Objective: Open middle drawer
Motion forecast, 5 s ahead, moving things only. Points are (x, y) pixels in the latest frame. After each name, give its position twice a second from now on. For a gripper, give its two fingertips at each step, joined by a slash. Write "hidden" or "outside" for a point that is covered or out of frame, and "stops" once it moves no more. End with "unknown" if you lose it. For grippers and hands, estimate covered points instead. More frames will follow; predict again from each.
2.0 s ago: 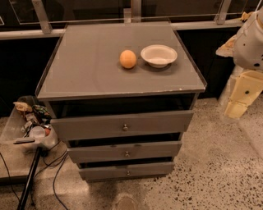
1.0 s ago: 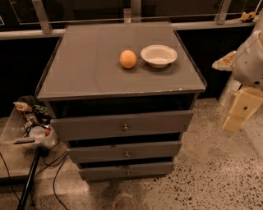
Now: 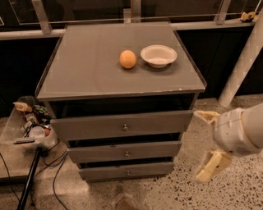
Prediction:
robot gripper: (194, 113)/(198, 181) (185, 122)/(180, 184) (186, 123)/(177, 182) (186, 125)/(175, 181) (180, 130)/(168, 181) (176, 134)/(163, 181) (175, 137)/(162, 181) (170, 139)/(162, 185) (166, 140)/(159, 188) (165, 140)/(159, 187) (161, 140)/(155, 185)

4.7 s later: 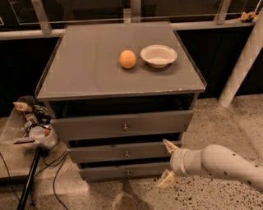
robot gripper: (164, 140)/(158, 187) (159, 140)/(154, 184) (156, 139)/(151, 181) (154, 137)/(149, 178) (155, 137)/(149, 176) (155, 136)/(148, 173) (154, 136)/(147, 172) (153, 136)/(145, 171) (152, 136)/(145, 171) (152, 136)/(144, 170) (151, 138)/(144, 161)

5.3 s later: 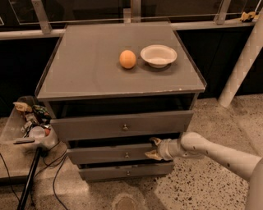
robot gripper: (150, 139)/(145, 154) (150, 139)/(147, 151) (149, 140)/(147, 150) (149, 142)/(146, 150) (147, 147)/(147, 150) (145, 156)/(145, 159) (142, 155)/(142, 158) (146, 139)/(144, 147) (150, 135)/(143, 158) (154, 135)/(144, 166) (158, 135)/(145, 173)

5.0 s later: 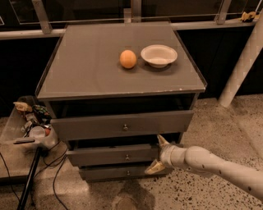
robot gripper: (158, 135)/(145, 173) (158, 135)/(146, 173) (159, 136)/(150, 173) (157, 136)/(149, 172) (156, 136)/(147, 173) (155, 137)/(146, 171) (153, 139)/(146, 160) (152, 141)/(147, 155) (152, 143)/(148, 154) (152, 144)/(149, 155) (152, 147)/(150, 158)

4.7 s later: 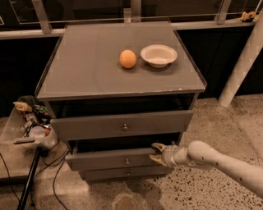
gray wooden drawer: (125, 155) (125, 156) (125, 157) (125, 157) (125, 157) (125, 158) (125, 159) (125, 161) stops
robot gripper: (152, 145)/(150, 156) (153, 148)/(150, 159) (153, 149)/(150, 161) (153, 149)/(150, 161) (153, 149)/(149, 164) (153, 150)/(149, 166) (153, 154)/(150, 166) (153, 158)/(151, 170) (154, 160)/(152, 172) stops

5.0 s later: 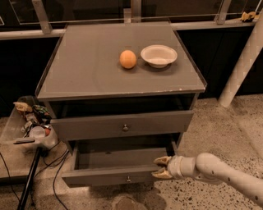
robot gripper: (154, 162)/(152, 174) (156, 157)/(152, 173) (156, 158)/(152, 172) (156, 161)/(153, 174) (157, 165)/(155, 178) (157, 168)/(155, 181) (158, 169)/(156, 182) (158, 170)/(156, 183) (160, 168)/(156, 184) (161, 165)/(156, 186) (159, 168)/(156, 183)

